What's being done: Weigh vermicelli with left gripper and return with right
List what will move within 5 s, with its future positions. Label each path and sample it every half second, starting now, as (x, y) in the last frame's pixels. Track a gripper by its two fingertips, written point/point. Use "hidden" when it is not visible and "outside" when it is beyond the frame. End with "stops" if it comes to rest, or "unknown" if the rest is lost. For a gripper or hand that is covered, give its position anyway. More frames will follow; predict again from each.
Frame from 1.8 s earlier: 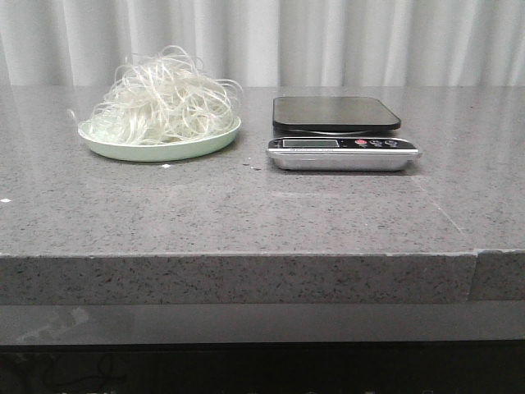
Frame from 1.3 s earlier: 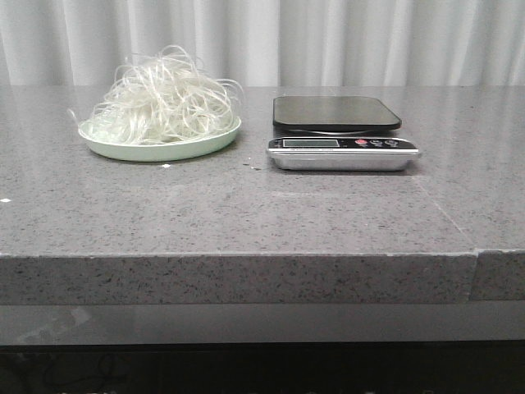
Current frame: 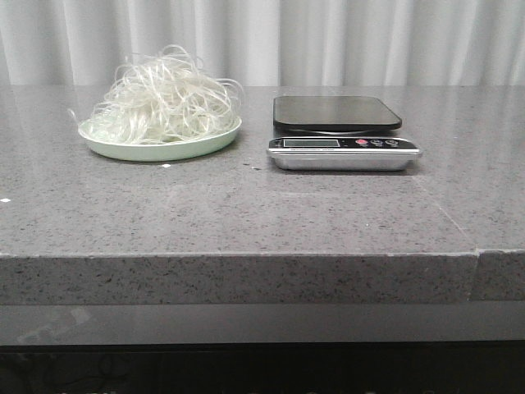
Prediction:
white vermicelli bundle: (163, 103) (163, 103) (163, 103) (163, 103) (163, 105) (163, 109) (174, 97) (235, 37) (311, 43) (341, 69) (340, 74)
left gripper: outside outside outside outside (103, 75)/(165, 83) (126, 96)/(178, 106) (146, 93)/(168, 99) outside (333, 11)/(355, 15) (320, 21)/(358, 27) outside

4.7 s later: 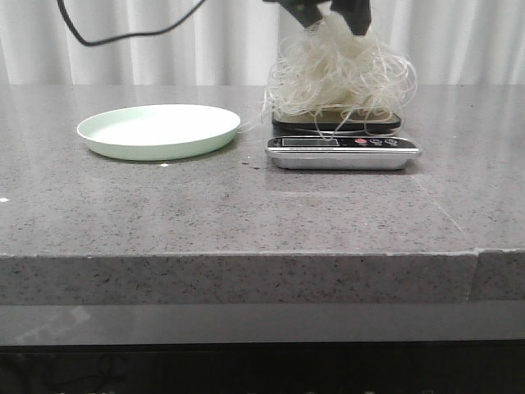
white vermicelli bundle: (340, 75) (340, 74) (340, 74) (340, 74) (340, 74) (340, 77) (339, 84) (335, 70) (284, 44) (182, 44) (165, 91)
right gripper: outside outside outside outside outside (331, 32)/(392, 27) (314, 63)/(356, 56) (325, 39)/(347, 36) (322, 6)/(343, 3) outside (147, 61)/(180, 57)

